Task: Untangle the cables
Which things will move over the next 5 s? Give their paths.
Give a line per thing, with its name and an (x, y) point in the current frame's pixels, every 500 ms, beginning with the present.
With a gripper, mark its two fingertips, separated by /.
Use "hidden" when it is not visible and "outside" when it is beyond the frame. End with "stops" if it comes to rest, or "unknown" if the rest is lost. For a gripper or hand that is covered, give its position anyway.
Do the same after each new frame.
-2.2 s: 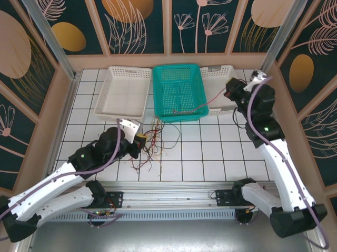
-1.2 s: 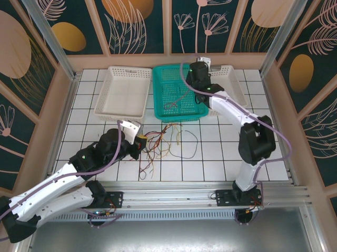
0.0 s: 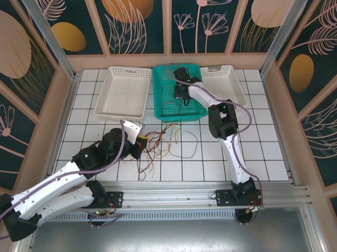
red cable: (172, 108) (174, 108) (176, 107) (178, 106) (177, 105) (173, 107) (178, 109) (185, 109) (191, 107) (193, 105) (193, 105)
robot's right gripper: (182, 95)/(182, 95) (181, 95)/(185, 95) (182, 83)/(188, 83) (182, 86)/(183, 86) (185, 70)/(185, 70) (181, 90)/(181, 90) (180, 91)/(180, 91) (178, 85)/(185, 86) (180, 72)/(192, 72) (173, 63)/(188, 62) (178, 66)/(194, 64)

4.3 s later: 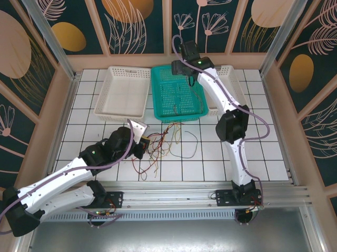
black cable: (178, 146) (178, 146) (178, 146) (178, 146) (178, 146) (178, 146) (176, 145) (174, 145) (173, 145) (174, 142) (186, 132)
tangle of red, yellow and black cables: (158, 144) (158, 144) (158, 144) (158, 144) (158, 144) (157, 144) (157, 141) (159, 137) (160, 136) (162, 136) (169, 134)
robot's left gripper: (148, 139)/(149, 140) (148, 140)/(149, 140) (149, 140)/(149, 140) (149, 140)/(149, 140) (149, 140)/(149, 140) (148, 139)/(149, 140) (149, 133)/(149, 133) (152, 129)/(152, 129) (149, 128)/(149, 128) (137, 129)/(138, 129) (131, 130)/(132, 130)
robot's right gripper: (177, 68)/(191, 67) (170, 57)/(187, 56) (184, 90)/(199, 88) (186, 96)/(199, 94) (186, 97)/(195, 95) (179, 91)/(191, 89) (168, 138)/(175, 134) (162, 146)/(168, 142) (166, 143)/(167, 143) (186, 133)/(186, 133) (222, 124)/(222, 124)

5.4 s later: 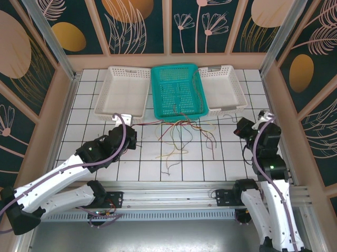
black cable: (195, 128) (204, 122) (216, 115) (228, 100) (235, 98) (212, 112) (191, 126) (184, 133) (183, 139) stops
tangle of red, yellow and black cables: (176, 134) (171, 135) (170, 135) (170, 134) (171, 140) (172, 142) stops
robot's left gripper: (130, 129)/(130, 130) (126, 129)/(126, 129) (125, 130)/(125, 130) (129, 132)/(129, 132) (129, 133)/(130, 133) (131, 135)/(132, 135) (133, 136)/(133, 136) stops
robot's right gripper: (242, 119)/(242, 119) (261, 113)/(261, 113) (269, 104)/(269, 104) (274, 80)/(274, 80) (294, 72)/(294, 72) (240, 79)/(240, 79) (196, 122)/(196, 122) (182, 128)/(183, 128) (177, 130)/(183, 130) (175, 130)/(180, 131) (172, 129)/(177, 130)

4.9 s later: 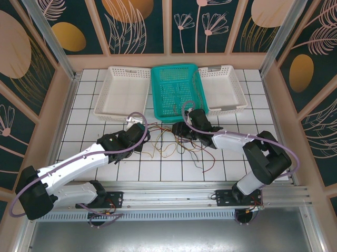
black cable: (182, 140) (182, 140) (184, 139) (189, 131) (200, 115) (215, 101) (227, 86) (214, 97) (207, 117) (203, 132) (202, 137)
robot's right gripper: (173, 129)/(177, 130) (174, 129)/(176, 130) (176, 129)/(176, 129) (193, 116)/(193, 116) (213, 95)/(213, 95) (236, 47)/(236, 47) (252, 2)/(252, 2) (232, 23)/(232, 23) (223, 72)/(223, 72) (212, 115)/(212, 115) (207, 131)/(208, 132)

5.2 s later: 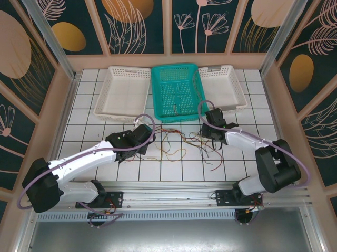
black cable: (201, 140) (201, 139) (201, 138) (203, 136) (209, 128) (227, 101) (230, 90) (220, 93) (222, 99) (220, 101) (218, 100)
robot's right gripper: (206, 131)/(208, 132) (205, 129)/(209, 131) (204, 127)/(209, 129) (208, 126)/(208, 126) (219, 112)/(219, 112) (239, 88)/(239, 88) (240, 68)/(240, 68) (229, 68)/(230, 68) (225, 82)/(225, 82) (219, 81)/(227, 84) (183, 87)/(192, 88)

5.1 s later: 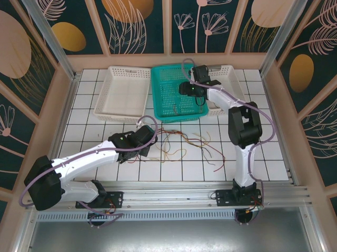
robot's right gripper: (182, 90)/(190, 90) (179, 92)/(186, 92) (185, 80)/(194, 80) (190, 93)/(200, 92) (187, 99)/(196, 98) (176, 105)/(185, 104) (192, 74)/(202, 74) (199, 80)/(209, 81) (198, 74)/(205, 74) (198, 74)/(200, 74) (184, 80)/(184, 80)

